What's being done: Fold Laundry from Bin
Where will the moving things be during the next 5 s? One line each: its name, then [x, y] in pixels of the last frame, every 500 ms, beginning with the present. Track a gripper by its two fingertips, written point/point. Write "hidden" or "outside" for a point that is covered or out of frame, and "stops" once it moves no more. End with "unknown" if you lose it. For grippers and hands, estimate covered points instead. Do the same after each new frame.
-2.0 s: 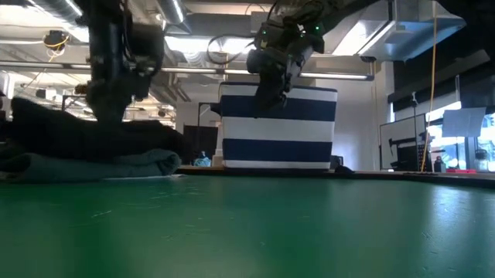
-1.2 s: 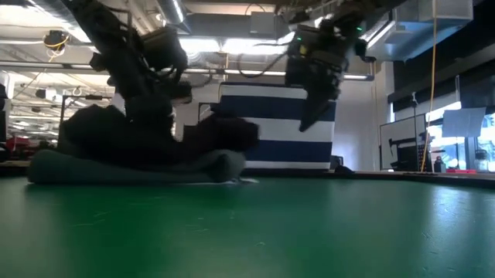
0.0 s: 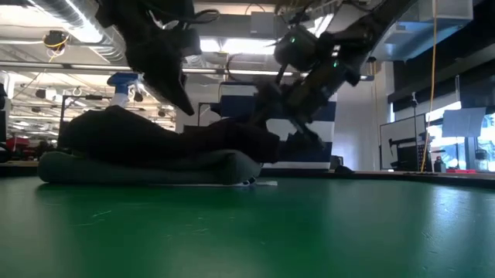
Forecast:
folded black garment: [169, 141] [163, 145] [160, 144] [161, 143] [155, 142] [151, 141] [150, 141] [149, 143] [151, 148] [161, 146] [182, 132]
folded gray-green garment: [150, 169] [147, 170] [145, 169] [144, 170] [139, 170] [135, 171] [133, 171] [133, 171] [133, 172] [142, 171] [172, 164]
robot's left gripper: [194, 113]/[192, 111] [161, 165]/[158, 166] [162, 173]/[158, 174] [168, 164]/[165, 165] [149, 112]/[153, 106] [99, 111]/[117, 101] [90, 118]/[119, 103] [64, 120]/[101, 103] [44, 189]/[86, 170] [99, 190]/[121, 169] [145, 145]/[150, 136]
robot's right gripper: [244, 136]/[270, 161] [232, 163]/[259, 185] [219, 174]/[245, 200] [217, 179]/[232, 197] [222, 185]/[228, 192] [222, 185]/[227, 191] [221, 184]/[226, 191] [221, 184]/[226, 191] [221, 184]/[226, 191] [222, 185]/[226, 191] [227, 163]/[231, 170]

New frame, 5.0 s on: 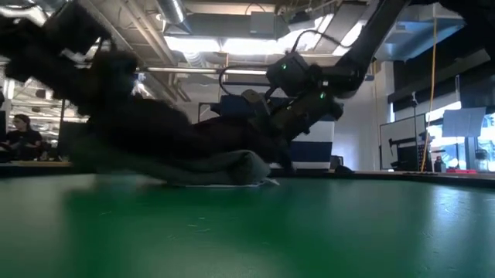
folded black garment: [182, 132] [226, 48] [262, 34] [271, 83] [269, 93] hidden hidden hidden hidden hidden hidden
folded gray-green garment: [172, 164] [220, 75] [261, 58] hidden hidden hidden hidden hidden hidden hidden hidden
navy and white striped bin: [278, 127] [278, 127] [278, 127] [277, 127] [278, 127] [289, 126] stops
robot's left gripper: [145, 145]/[150, 136] [197, 53]/[199, 45] [238, 35]/[240, 28] [252, 84]/[256, 81] [245, 96]/[252, 90] [229, 80]/[237, 74] [220, 42]/[226, 37] [201, 16]/[206, 8] [174, 19]/[175, 7] [167, 65]/[164, 52] [144, 87]/[138, 76]
robot's right gripper: [227, 163]/[231, 170] [251, 70]/[255, 76] [283, 42]/[285, 47] [298, 86]/[301, 88] [298, 101]/[307, 107] [306, 90]/[316, 96] [328, 74]/[341, 78] [346, 35]/[349, 36] [339, 51]/[340, 53] [350, 56]/[349, 59] [374, 83]/[372, 86]

